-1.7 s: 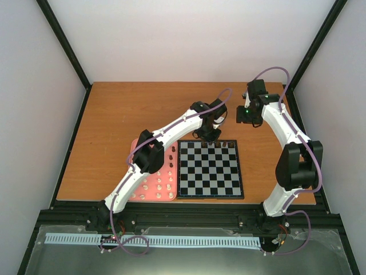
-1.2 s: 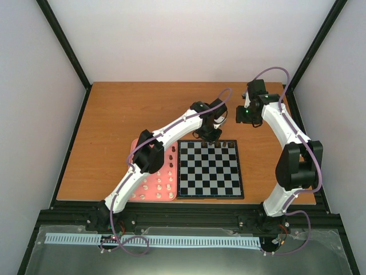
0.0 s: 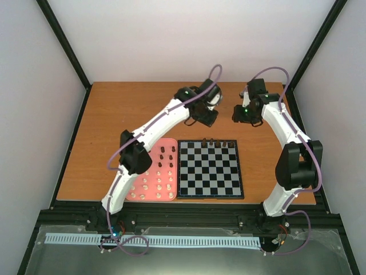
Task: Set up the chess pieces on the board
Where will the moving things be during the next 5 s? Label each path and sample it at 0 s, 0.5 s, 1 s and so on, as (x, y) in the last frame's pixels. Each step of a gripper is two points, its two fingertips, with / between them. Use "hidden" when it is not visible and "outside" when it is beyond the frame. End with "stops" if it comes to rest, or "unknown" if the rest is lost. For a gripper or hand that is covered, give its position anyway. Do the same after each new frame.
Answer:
dark chess bishop: hidden hidden (149, 150) (149, 150) (149, 150) (149, 150) (149, 150) (149, 150) (149, 150) (153, 138) (170, 135)
robot's left gripper: (205, 118)/(211, 121) (150, 115)/(158, 116) (144, 129)/(151, 129) (145, 129)/(152, 130) (144, 131)/(152, 131) (145, 131)/(152, 132) (142, 143)/(150, 143) (145, 148)/(151, 148) (147, 150)/(151, 150) (148, 145)/(148, 145) (191, 137)/(192, 138)
robot's right gripper: (233, 119)/(243, 120) (216, 127)/(218, 127) (209, 135)/(211, 136) (209, 138)/(211, 138) (208, 141)/(211, 141) (207, 137)/(212, 137) (209, 108)/(217, 108) (214, 110)/(223, 110) (215, 107)/(226, 107) (215, 106)/(228, 106) (216, 107)/(236, 107)

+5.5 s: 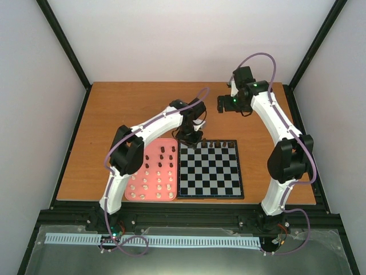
robot's left gripper: (194, 148)/(194, 148) (197, 146)/(197, 146) (198, 144)/(198, 144) (196, 145)/(196, 145) (196, 145)/(197, 145) (194, 143)/(200, 145) (187, 125)/(194, 127) (157, 142)/(164, 143) (157, 147)/(164, 147) (160, 148)/(165, 149) (161, 151)/(164, 152)

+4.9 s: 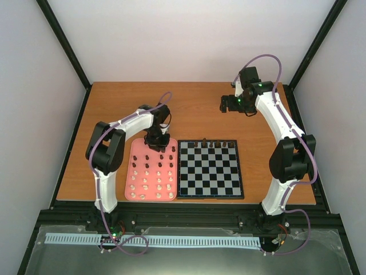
dark chess knight: (162, 150) (162, 150) (167, 146) (179, 144) (189, 143) stops
robot's left gripper: (160, 151)/(164, 152) (162, 151)/(163, 151) (171, 140)/(171, 140) (185, 147)/(185, 147) (189, 146)/(190, 146) (192, 146)/(192, 146) (190, 146)/(190, 146) (189, 148)/(189, 148) (188, 148)/(190, 149) (187, 147)/(192, 148) (183, 133)/(192, 136)

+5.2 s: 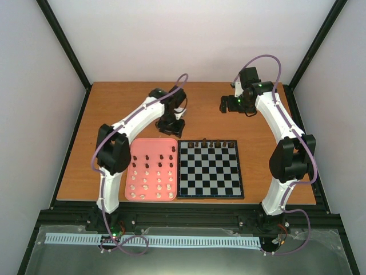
dark chess rook: (173, 149) (173, 149) (173, 149) (173, 149) (173, 149) (178, 143) (181, 144) stops
robot's left gripper: (171, 135)/(180, 138) (167, 145)/(175, 147) (169, 148)/(176, 150) (173, 149)/(176, 150) (174, 150)/(175, 150) (177, 144)/(178, 144) (181, 145)/(182, 145) stops

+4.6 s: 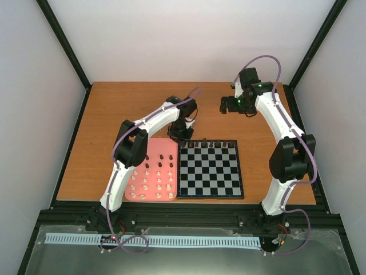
dark chess pawn: (170, 157) (170, 157) (170, 157) (170, 157) (170, 157) (170, 157) (170, 157) (170, 157) (171, 157) (176, 150) (203, 149)
robot's left gripper: (183, 146)/(184, 146) (183, 145)/(185, 145) (181, 145)/(186, 147) (175, 132)/(186, 136) (128, 135)/(146, 135) (110, 144)/(128, 139) (110, 144)/(129, 138) stops
robot's right gripper: (221, 110)/(241, 111) (221, 110)/(241, 111) (221, 111)/(241, 112) (220, 111)/(240, 112) (193, 115)/(214, 111) (166, 147)/(177, 141) (166, 156)/(173, 152) (168, 158)/(173, 155) (170, 158)/(173, 156) (171, 155)/(173, 155) (215, 143)/(216, 143)

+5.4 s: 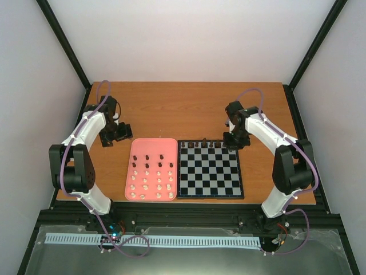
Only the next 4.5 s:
robot's right gripper: (230, 150)/(232, 150) (232, 152)/(234, 151) (232, 151)/(234, 151) (231, 149)/(233, 149) (231, 151)/(233, 151) (228, 151)/(237, 151) (194, 138)/(204, 135) (164, 159)/(172, 154) (167, 167)/(174, 162) (169, 168)/(174, 164)

